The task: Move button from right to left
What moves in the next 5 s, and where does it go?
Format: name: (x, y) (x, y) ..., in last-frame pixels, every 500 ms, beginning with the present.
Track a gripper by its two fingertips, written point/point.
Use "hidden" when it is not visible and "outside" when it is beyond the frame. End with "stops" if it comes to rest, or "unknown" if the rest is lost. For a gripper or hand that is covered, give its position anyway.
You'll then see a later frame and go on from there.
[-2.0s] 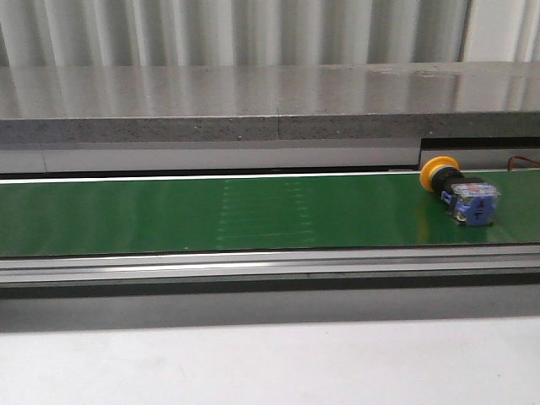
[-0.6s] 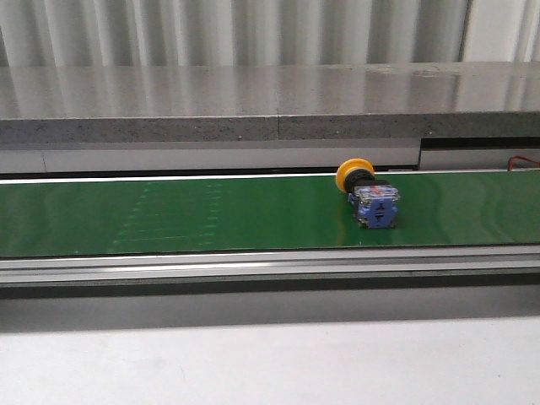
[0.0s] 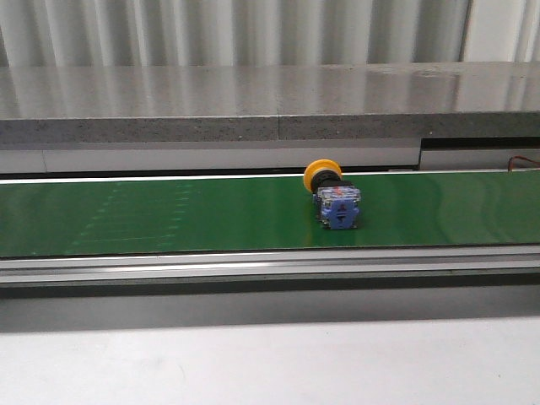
push button with yellow cap and blue base: (332, 194) (302, 195) (272, 196) (231, 197) (201, 198) (167, 199) (130, 186) (86, 152) hidden hidden hidden
robot's left gripper: outside outside outside outside/(8, 147) (90, 215)/(169, 183) (130, 231)/(206, 212) (128, 247)/(164, 242) (94, 206)/(130, 203) outside outside outside

